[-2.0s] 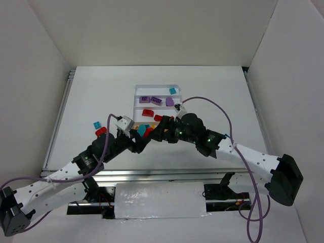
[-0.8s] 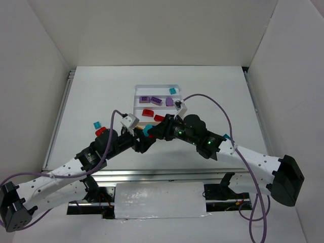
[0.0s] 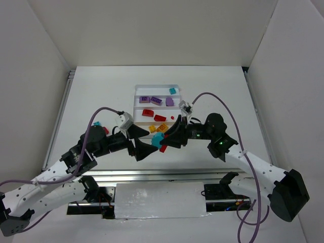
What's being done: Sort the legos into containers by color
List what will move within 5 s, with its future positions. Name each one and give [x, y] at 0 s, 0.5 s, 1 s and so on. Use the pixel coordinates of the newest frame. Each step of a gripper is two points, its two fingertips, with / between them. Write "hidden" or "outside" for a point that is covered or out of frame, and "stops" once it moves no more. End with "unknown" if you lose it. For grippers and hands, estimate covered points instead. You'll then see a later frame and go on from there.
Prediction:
rounded teal lego: [158, 140] [160, 147] [160, 146] [143, 137] [127, 127] [126, 126] [136, 113] [147, 100] [159, 90] [164, 90] [164, 90]
narrow red lego: [165, 144] [168, 150] [167, 149] [169, 135] [171, 119] [173, 115] [175, 115] [176, 115] stops
robot's left gripper: [149, 133]/[158, 147] [162, 149]/[163, 155] [160, 148]/[162, 154] [140, 130]/[145, 134] [119, 126]/[126, 127] [125, 129]/[132, 130] [128, 117]/[134, 116] [147, 89]/[153, 88] [148, 88]/[159, 87] [133, 89]/[148, 86] [90, 125]/[103, 115]
robot's right gripper: [159, 142]/[160, 137] [162, 151]/[161, 145] [162, 152]/[161, 146] [165, 141]/[165, 137] [170, 113]/[175, 115] [169, 111]/[177, 113] [173, 104]/[186, 108] [187, 121]/[199, 124] [191, 123]/[203, 126] [189, 125]/[201, 126] [182, 129]/[193, 130]

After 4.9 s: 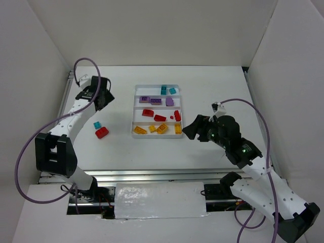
small square teal lego: [97, 125] [97, 125] [97, 125] [97, 125] hidden hidden [151, 89] stops
robot's left gripper: [94, 110]/[107, 100] [90, 129]/[102, 120] [90, 130]/[99, 123] [94, 124]/[99, 120] [142, 80]/[148, 78] [145, 86]/[152, 84] [135, 83]/[149, 80] [97, 108]/[112, 98] [90, 138]/[103, 129] [92, 140]/[105, 130] [96, 136]/[106, 128]
robot's right gripper: [183, 129]/[195, 130] [181, 131]/[192, 131] [181, 132]/[192, 132] [180, 132]/[191, 132] [182, 134]/[193, 134] [184, 136]/[196, 136] [184, 137]/[196, 137] [183, 138]/[194, 137] [181, 140]/[192, 139] stops

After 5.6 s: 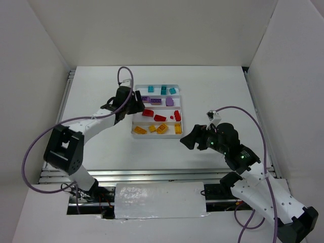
robot's left gripper: [132, 108]/[144, 106] [162, 104]/[174, 105] [160, 112]/[171, 113] [156, 111]/[171, 112] [139, 102]/[157, 100] [116, 130]/[135, 130] [108, 135]/[126, 137] stops
robot's right gripper: [181, 139]/[191, 138] [182, 140]/[193, 139] [183, 139]/[194, 138] [183, 139]/[194, 138] [204, 130]/[219, 138] [222, 132]/[233, 145] [221, 130]/[232, 141] [222, 126]/[233, 139] [225, 131]/[236, 144] [225, 131]/[235, 144] [228, 135]/[232, 139]

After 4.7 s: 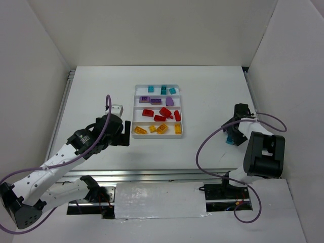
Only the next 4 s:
rectangular teal lego: [231, 139] [228, 136] [178, 89] [158, 86] [158, 86] [158, 89] stops
robot's left gripper: [109, 135]/[128, 137] [109, 135]/[128, 137] [103, 133]/[122, 134] [104, 133]/[123, 134] [106, 133]/[124, 135] [106, 133]/[124, 135] [102, 132]/[121, 133] [74, 132]/[93, 124] [66, 136]/[85, 127]
robot's right gripper: [226, 132]/[235, 143] [226, 134]/[230, 138] [174, 86]/[179, 89] [155, 84]/[160, 86] [154, 84]/[159, 85] [153, 85]/[161, 86] [155, 80]/[169, 82] [205, 101]/[224, 106] [227, 129]/[246, 133]

